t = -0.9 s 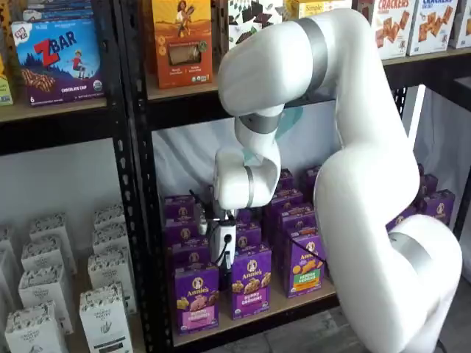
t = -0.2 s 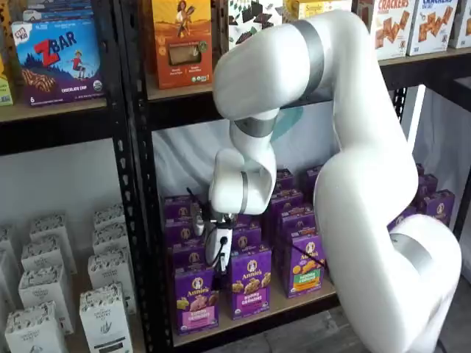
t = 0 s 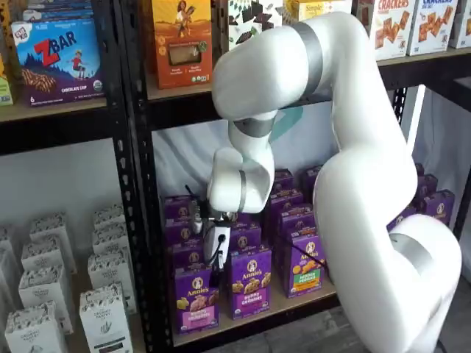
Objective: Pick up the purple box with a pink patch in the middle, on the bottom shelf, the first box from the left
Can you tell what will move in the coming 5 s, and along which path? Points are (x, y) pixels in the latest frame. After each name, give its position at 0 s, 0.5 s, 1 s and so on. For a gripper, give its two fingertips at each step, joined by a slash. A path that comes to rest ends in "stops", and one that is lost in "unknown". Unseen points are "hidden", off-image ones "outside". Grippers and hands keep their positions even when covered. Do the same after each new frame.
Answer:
robot gripper: (214, 288)/(210, 268) (212, 285)/(208, 267) (211, 286)/(207, 268) (211, 293)/(207, 275) (210, 299)/(207, 281) (210, 300)/(206, 283) (209, 300)/(206, 285) (208, 300)/(206, 287) (208, 300)/(206, 290) stops

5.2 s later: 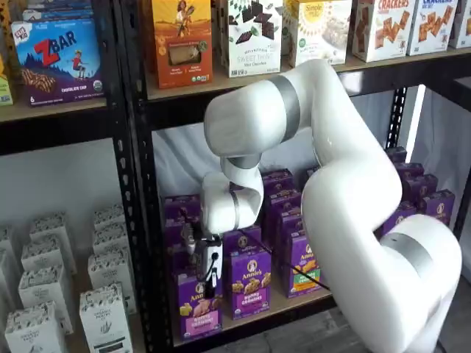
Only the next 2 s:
purple Annie's box with pink patch: (199, 306) (202, 306) (207, 305) (213, 302) (221, 297)
robot gripper: (209, 298)/(208, 291) (212, 297)/(210, 290) (217, 295)/(215, 288) (224, 291)/(222, 285) (232, 287)/(230, 280)

